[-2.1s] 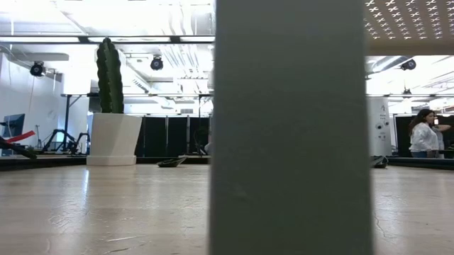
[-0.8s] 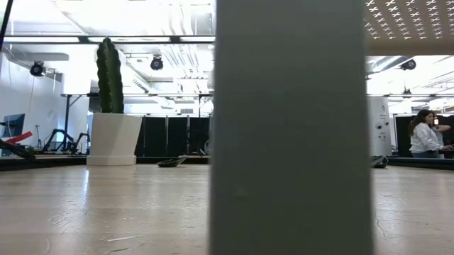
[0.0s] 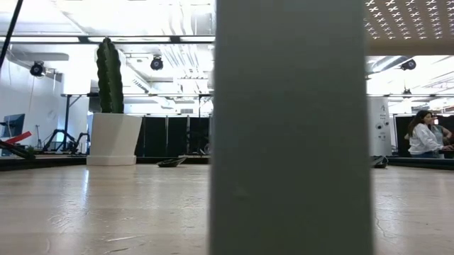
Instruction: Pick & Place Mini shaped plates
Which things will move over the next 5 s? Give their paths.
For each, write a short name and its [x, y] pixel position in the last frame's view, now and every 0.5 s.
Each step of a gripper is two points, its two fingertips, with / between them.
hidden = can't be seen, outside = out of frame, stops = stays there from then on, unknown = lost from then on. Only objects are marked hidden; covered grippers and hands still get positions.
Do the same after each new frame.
right gripper: outside outside outside outside outside outside outside outside [390, 30]/[395, 31] [387, 69]/[393, 71] [383, 103]/[390, 104]

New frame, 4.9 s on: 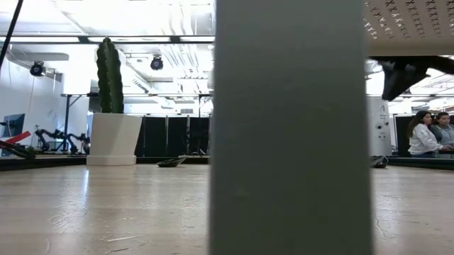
right gripper: [383, 99]/[389, 101] [384, 118]/[391, 120] [386, 138]/[392, 139] [386, 152]/[394, 153] [383, 157]/[391, 159] [380, 160]/[386, 162] [374, 157]/[380, 159] [366, 149]/[372, 151] [362, 145]/[367, 147] outside outside

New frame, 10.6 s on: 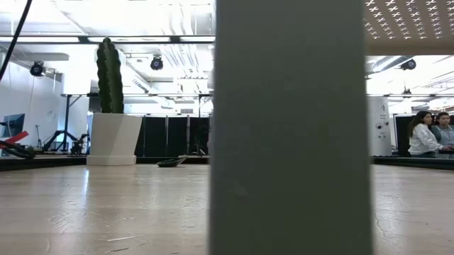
dark shell-shaped mini plate: [172, 162] [172, 162] [172, 162] [172, 162] [172, 162] [172, 162] [174, 161] [184, 135] [192, 93] [198, 70] [204, 60]
left gripper: outside [185, 58]/[189, 57] [173, 108]/[177, 107] [163, 135]/[169, 133] [159, 150]/[168, 147] [162, 161]/[174, 157] [166, 162]/[174, 158] [178, 136]/[182, 133] [191, 92]/[195, 89] [202, 66]/[205, 64] [209, 56]/[212, 54]

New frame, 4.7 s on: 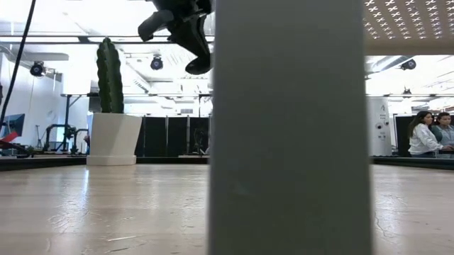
dark shell-shaped mini plate: [201, 65] [206, 57] [211, 50] [214, 45] [216, 42] [216, 41] [223, 44] hidden hidden hidden hidden
left gripper: [205, 61]/[209, 59] [211, 53]/[215, 51] [218, 45]/[221, 43] [223, 40]/[227, 38] [225, 37]/[229, 35] [226, 36]/[230, 34] [230, 27]/[238, 25] [232, 15]/[240, 13] [234, 17]/[241, 15] [235, 21]/[242, 19] [237, 25]/[242, 23]

